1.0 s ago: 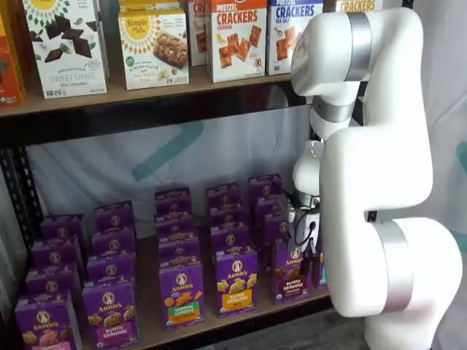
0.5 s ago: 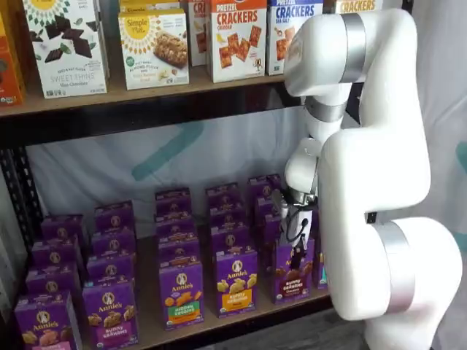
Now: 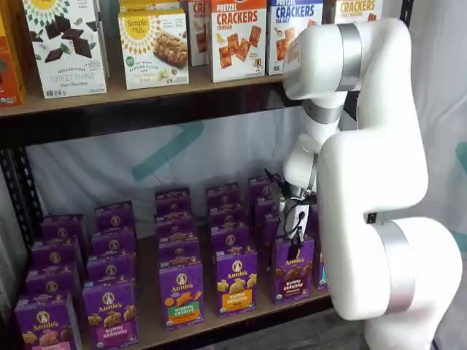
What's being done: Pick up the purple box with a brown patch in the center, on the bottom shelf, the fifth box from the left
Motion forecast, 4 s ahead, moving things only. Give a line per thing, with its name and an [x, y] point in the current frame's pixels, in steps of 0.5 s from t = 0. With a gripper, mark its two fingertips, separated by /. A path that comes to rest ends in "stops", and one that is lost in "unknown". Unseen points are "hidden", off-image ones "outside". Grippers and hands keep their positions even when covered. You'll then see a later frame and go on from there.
robot gripper: [291, 260]/[289, 247] [293, 258]/[290, 244] [296, 264]/[292, 249] [295, 265]/[291, 250] [294, 266]/[291, 251] [294, 267]/[290, 253] [293, 266]/[290, 255] [293, 265]/[290, 257] [294, 268]/[292, 260]

